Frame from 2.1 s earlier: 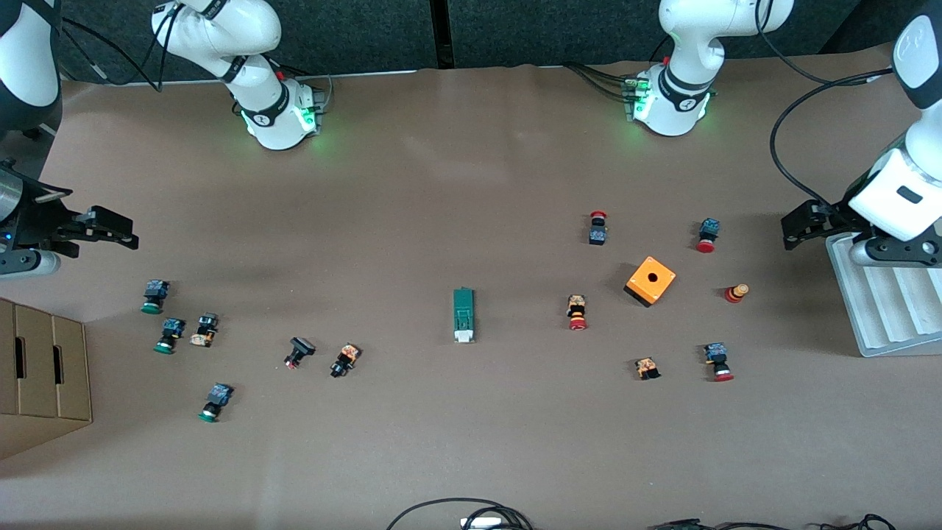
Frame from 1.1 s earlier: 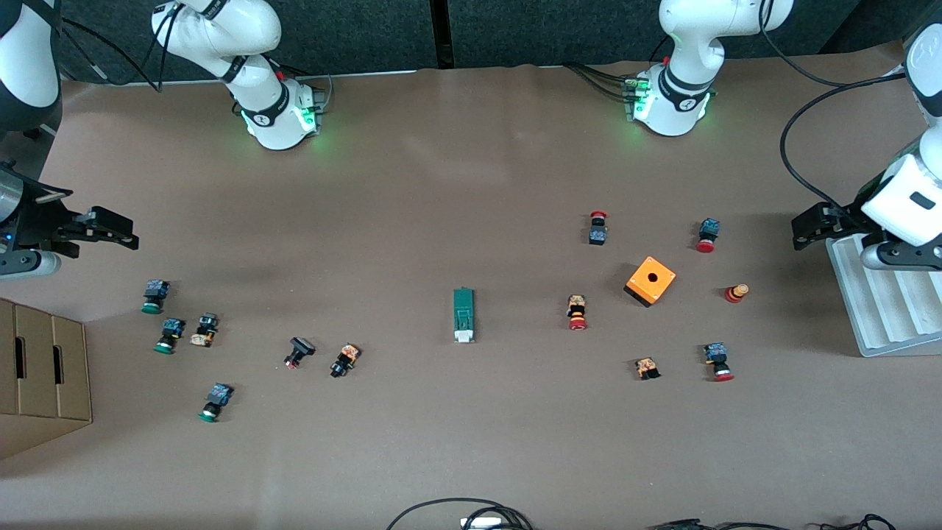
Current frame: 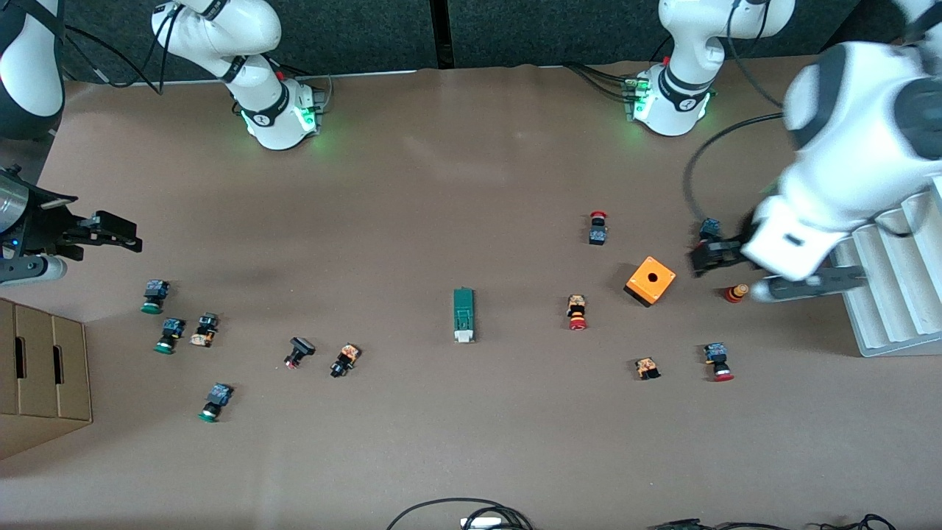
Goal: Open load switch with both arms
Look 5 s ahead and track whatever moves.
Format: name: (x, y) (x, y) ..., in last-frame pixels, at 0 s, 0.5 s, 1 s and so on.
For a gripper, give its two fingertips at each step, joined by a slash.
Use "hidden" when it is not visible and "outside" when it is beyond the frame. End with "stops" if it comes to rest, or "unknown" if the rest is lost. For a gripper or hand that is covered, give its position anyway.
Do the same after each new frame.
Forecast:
robot's left gripper: (690, 274)/(743, 266) (568, 298)/(615, 282) (502, 302)/(544, 286) (458, 292)/(501, 282) (444, 301)/(484, 294) (441, 298)/(478, 294) (448, 303)/(485, 296) (449, 306)/(485, 299) (443, 301)/(478, 293) stops
robot's right gripper: (84, 255)/(138, 248) (86, 256)/(140, 249) (90, 258)/(143, 250) (116, 268)/(164, 259) (118, 281)/(166, 264) (117, 286)/(164, 262) (119, 304)/(161, 268) (128, 329)/(158, 281) (184, 338)/(203, 287) (208, 346)/(223, 295) (268, 358)/(277, 309)

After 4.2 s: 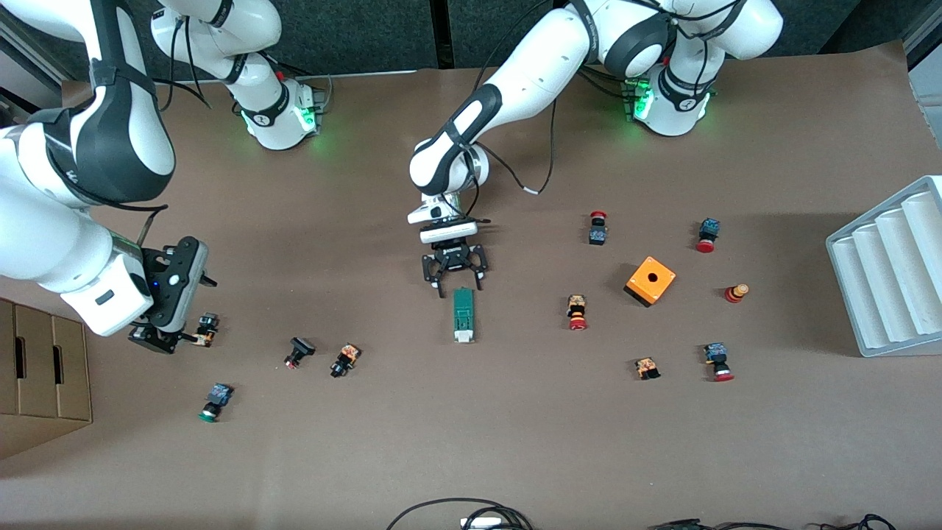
robot's right gripper: (194, 339)/(211, 288) (221, 351)/(236, 301) (281, 362)/(290, 314) (326, 368)/(333, 322) (370, 353)/(374, 309) (413, 339)/(415, 297) (437, 344)/(441, 303) (444, 353)/(448, 314) (455, 352)/(459, 315) stops

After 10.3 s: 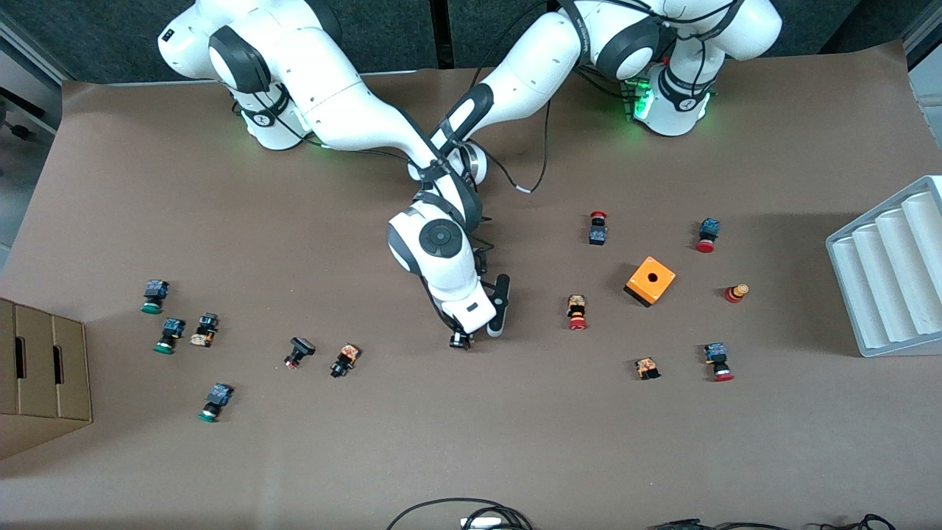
robot's right gripper: (467, 346)/(471, 327) (467, 346)/(470, 328) (466, 346)/(470, 328) (464, 346)/(468, 328) (463, 344)/(467, 326) (463, 343)/(467, 325) (462, 339)/(465, 322) (461, 335)/(465, 317) (460, 331)/(464, 314) (460, 325)/(464, 308) (460, 323)/(463, 305)

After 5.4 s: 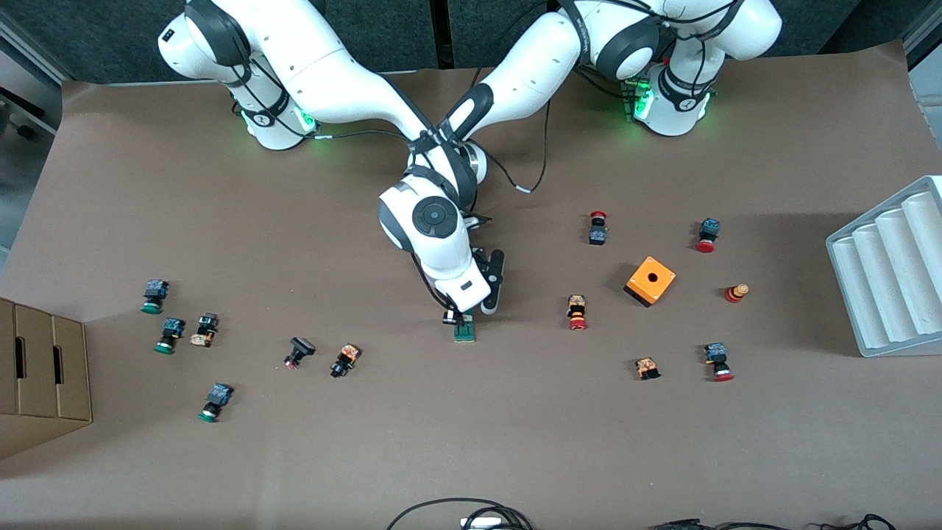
robot's right gripper: (459, 319)/(463, 302) (459, 314)/(463, 297) (459, 311)/(462, 294) (459, 307)/(462, 291) (459, 306)/(462, 289) stops

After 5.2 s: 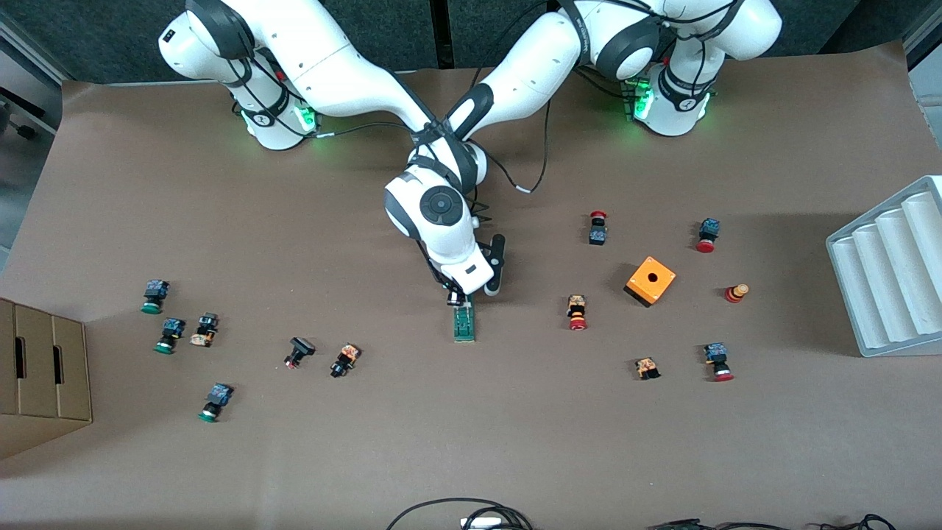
robot's left gripper: (454, 300)/(474, 295) (454, 300)/(474, 295) (454, 300)/(474, 295) (454, 300)/(474, 295) (454, 300)/(474, 295) (453, 300)/(474, 295) (444, 297)/(479, 290) (442, 297)/(478, 289) (442, 291)/(478, 280) (441, 280)/(477, 270) (447, 274)/(482, 267)
robot's right gripper: (462, 301)/(465, 285) (464, 307)/(468, 277) (459, 302)/(466, 265) (449, 292)/(460, 254) (434, 282)/(455, 244) (390, 289)/(422, 254) (346, 296)/(384, 267) (277, 297)/(320, 277) (203, 287)/(249, 274) (154, 265)/(205, 252) (127, 246)/(181, 236)

